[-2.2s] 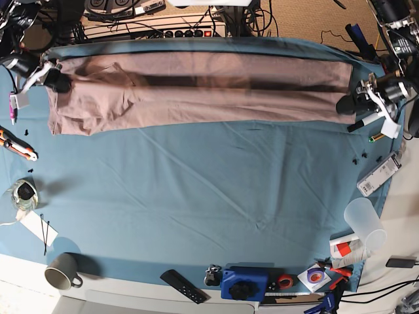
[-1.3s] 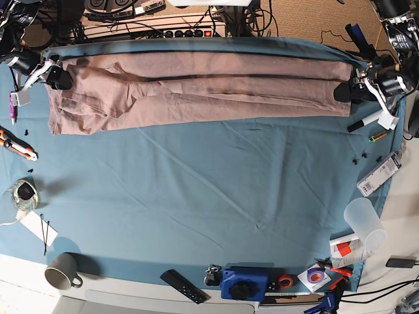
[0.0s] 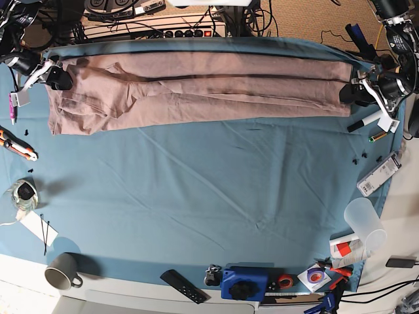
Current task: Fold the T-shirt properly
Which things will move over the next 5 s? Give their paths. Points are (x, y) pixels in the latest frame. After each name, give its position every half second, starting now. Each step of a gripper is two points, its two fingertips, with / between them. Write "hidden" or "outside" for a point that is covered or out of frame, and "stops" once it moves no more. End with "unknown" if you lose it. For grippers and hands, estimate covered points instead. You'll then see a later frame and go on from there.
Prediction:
pink T-shirt: (192, 89) (192, 89) (192, 89) (192, 89) (192, 89) (191, 87) (184, 89) (158, 91) (146, 91) stops
robot's left gripper: (356, 103)/(342, 101) (355, 102)/(342, 99) (347, 106)/(333, 105) (347, 106)/(333, 105) (322, 101)/(315, 100) (316, 99)/(314, 99) (305, 112)/(303, 111) (232, 102)/(230, 100) (170, 113)/(168, 111) (158, 113)/(145, 97) (156, 106)/(155, 105)
robot's right gripper: (74, 81)/(69, 82) (69, 93)/(64, 93) (78, 86)/(73, 86) (90, 85)/(85, 85) (90, 85)/(85, 84) (90, 86)/(85, 86) stops

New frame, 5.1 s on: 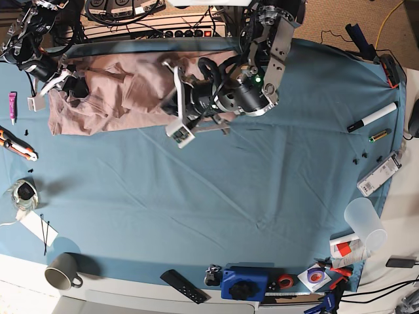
pink T-shirt: (142, 91) (142, 91) (142, 91) (141, 91) (141, 91) (141, 91) (141, 91) (141, 92) (139, 94) (118, 114) (126, 113)
robot's left gripper: (162, 109)/(162, 109) (163, 87)/(162, 87) (160, 80)/(159, 80) (177, 96)/(177, 95) (166, 84)/(166, 84) (164, 86)/(164, 85) (164, 85)/(163, 84) (164, 85)/(163, 85) (164, 83)/(163, 82) (181, 87)/(180, 86) (243, 111)/(242, 110)
robot's right gripper: (89, 88)/(84, 88) (88, 95)/(83, 95) (69, 104)/(65, 103) (43, 112)/(38, 111) (49, 105)/(39, 103) (43, 109)/(37, 104) (68, 106)/(64, 101) (89, 102)/(84, 98) (84, 110)/(83, 109) (64, 140)/(62, 139) (80, 132)/(78, 132)

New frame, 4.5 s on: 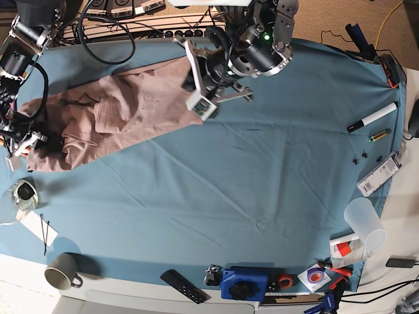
pink T-shirt: (118, 114) (126, 113) (142, 109) (152, 105) (152, 102) (152, 101) (152, 100) (153, 100) (154, 99) (156, 101) (158, 103)
robot's left gripper: (181, 87)/(180, 86) (243, 111)/(242, 110) (285, 115)/(284, 115) (296, 117)/(295, 117) (297, 117)/(296, 117) (296, 115)/(296, 115) (296, 112)/(296, 112) (296, 111)/(295, 111) (291, 111)/(291, 111) stops
robot's right gripper: (64, 140)/(62, 139) (80, 132)/(78, 132) (122, 124)/(121, 125) (147, 110)/(145, 112) (158, 115)/(152, 124) (157, 120)/(152, 129) (197, 97)/(193, 107) (170, 112)/(165, 122) (156, 92)/(149, 100) (173, 93)/(168, 99) (184, 110)/(179, 116)

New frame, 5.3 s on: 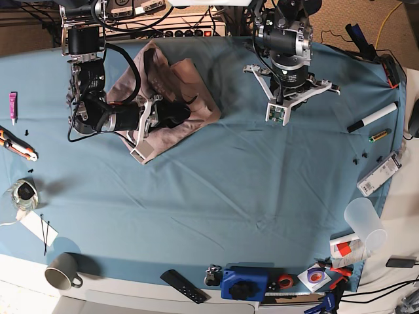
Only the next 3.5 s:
robot's left gripper: (290, 111)/(290, 111) (305, 115)/(304, 115) (337, 100)/(337, 100) (344, 62)/(343, 62) (333, 7)/(333, 7) outside outside (301, 12)/(300, 12)
robot's right gripper: (186, 106)/(180, 111) (167, 138)/(160, 145) (126, 116)/(125, 117) (119, 52)/(119, 52) outside outside outside (149, 18)/(149, 18)

